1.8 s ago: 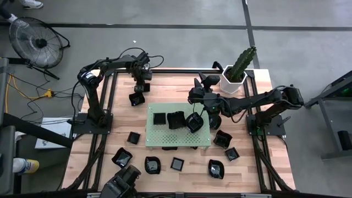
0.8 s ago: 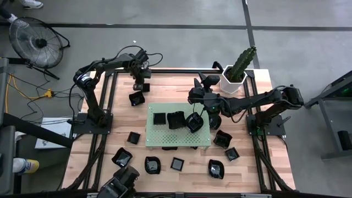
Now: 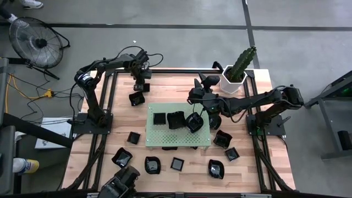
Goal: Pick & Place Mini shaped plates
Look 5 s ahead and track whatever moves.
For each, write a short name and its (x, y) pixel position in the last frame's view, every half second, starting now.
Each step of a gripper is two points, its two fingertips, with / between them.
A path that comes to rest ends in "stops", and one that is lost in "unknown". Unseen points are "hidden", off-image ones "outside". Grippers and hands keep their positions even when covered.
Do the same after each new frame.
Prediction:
small black square plate: (145, 87) (145, 87) (145, 88) (145, 88) (145, 87) (144, 86) (141, 84) (142, 86) (147, 94) (153, 109) (158, 113)
robot's left gripper: (144, 83)/(144, 85) (144, 83)/(143, 86) (144, 83)/(144, 85) (144, 84)/(144, 87) (144, 85)/(144, 86) (143, 84)/(143, 84) (140, 79)/(140, 79) (138, 78)/(138, 78) (146, 90)/(146, 90) (152, 105)/(152, 105) (157, 109)/(157, 109)

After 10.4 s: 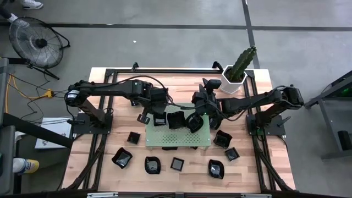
robot's left gripper: (156, 110)/(156, 110) (156, 106)/(156, 106) (157, 110)/(157, 110) (156, 112)/(156, 112) (156, 112)/(156, 112) (156, 112)/(156, 112) (156, 112)/(156, 112) (158, 111)/(158, 113) (159, 112)/(158, 114) (160, 111)/(158, 115) (159, 114)/(157, 119)
robot's right gripper: (200, 84)/(203, 79) (200, 84)/(203, 79) (200, 84)/(203, 79) (200, 84)/(203, 79) (187, 99)/(190, 93) (177, 136)/(175, 127) (176, 127)/(176, 119) (177, 127)/(177, 119) stops

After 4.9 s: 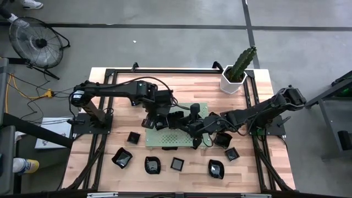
robot's right gripper: (179, 128)/(179, 120) (179, 127)/(179, 119) (179, 127)/(179, 119) (180, 127)/(179, 119) (180, 126)/(180, 118) (180, 126)/(180, 118) (180, 126)/(180, 118) (180, 125)/(180, 117) (186, 117)/(188, 110) (191, 117)/(192, 109) (191, 117)/(192, 109)

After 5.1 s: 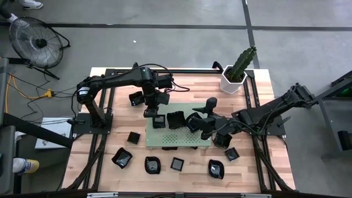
robot's left gripper: (156, 114)/(156, 116) (156, 113)/(155, 116) (151, 104)/(150, 108) (152, 103)/(151, 107) (156, 107)/(154, 111) (154, 108)/(152, 112) (154, 110)/(153, 114) (153, 104)/(152, 108) (143, 84)/(143, 88) (138, 92)/(138, 95) (138, 99)/(138, 103)
robot's right gripper: (191, 117)/(193, 109) (192, 117)/(193, 110) (192, 114)/(194, 106) (193, 111)/(195, 103) (194, 111)/(195, 104) (194, 111)/(196, 104) (194, 112)/(196, 104) (194, 112)/(196, 105) (195, 111)/(197, 104) (196, 108)/(198, 101) (203, 98)/(207, 91)

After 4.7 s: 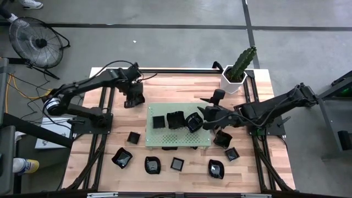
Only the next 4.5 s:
black wavy-edged dish: (137, 99) (137, 99) (137, 99) (137, 98) (136, 97) (136, 97) (136, 97) (136, 91) (141, 82) (155, 84)
robot's left gripper: (138, 96)/(138, 99) (137, 99)/(137, 103) (137, 100)/(138, 104) (138, 101)/(138, 104) (137, 100)/(137, 104) (137, 100)/(137, 103) (137, 101)/(137, 101) (136, 98)/(136, 98) (137, 85)/(137, 85) (149, 87)/(149, 87)
robot's right gripper: (198, 106)/(200, 99) (210, 95)/(214, 88) (216, 97)/(219, 90) (216, 99)/(219, 92) (216, 100)/(219, 93) stops

